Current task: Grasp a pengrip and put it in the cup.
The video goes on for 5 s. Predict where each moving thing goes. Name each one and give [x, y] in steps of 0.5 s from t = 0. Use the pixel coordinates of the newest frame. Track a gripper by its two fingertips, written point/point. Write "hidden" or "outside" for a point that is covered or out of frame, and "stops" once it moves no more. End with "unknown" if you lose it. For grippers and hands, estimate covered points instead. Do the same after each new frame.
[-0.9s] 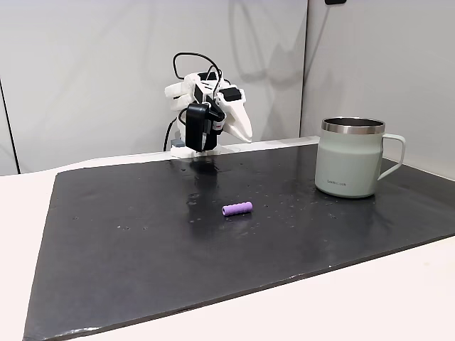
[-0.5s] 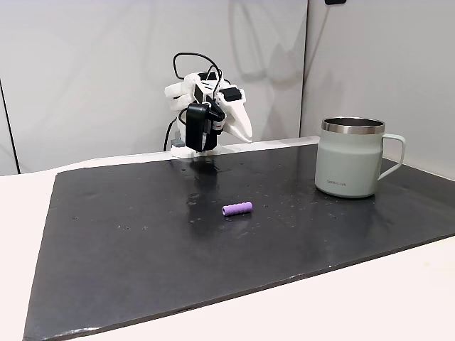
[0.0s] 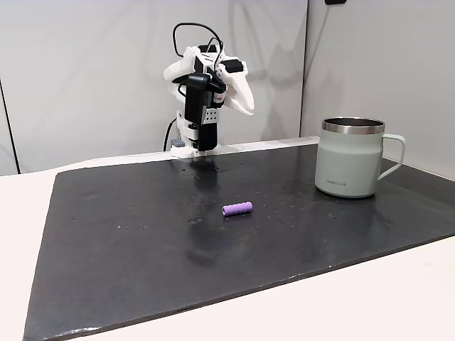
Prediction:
purple pen grip: [237, 209] [237, 209] [237, 209] [237, 209] [237, 209] [237, 209] [235, 204] [231, 166] [236, 91] [274, 66] [315, 59]
white robot gripper: [250, 114]/[252, 111] [243, 124]/[246, 122] [237, 134]/[239, 133] [237, 157]/[246, 156] [238, 180]/[251, 185] [231, 199]/[243, 209] [229, 201]/[236, 208] [227, 166]/[231, 169] [232, 92]/[235, 93] [267, 66]/[274, 66] [308, 60]/[317, 59]

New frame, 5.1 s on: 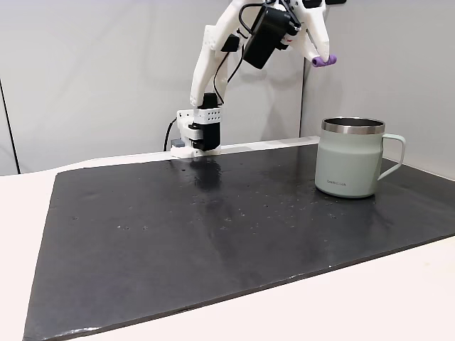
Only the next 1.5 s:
purple pen grip: [324, 60] [350, 68] [364, 115] hidden
white robot gripper: [316, 61]/[326, 60] [343, 69]/[353, 67] [355, 78]/[382, 54] [353, 78]/[388, 38]

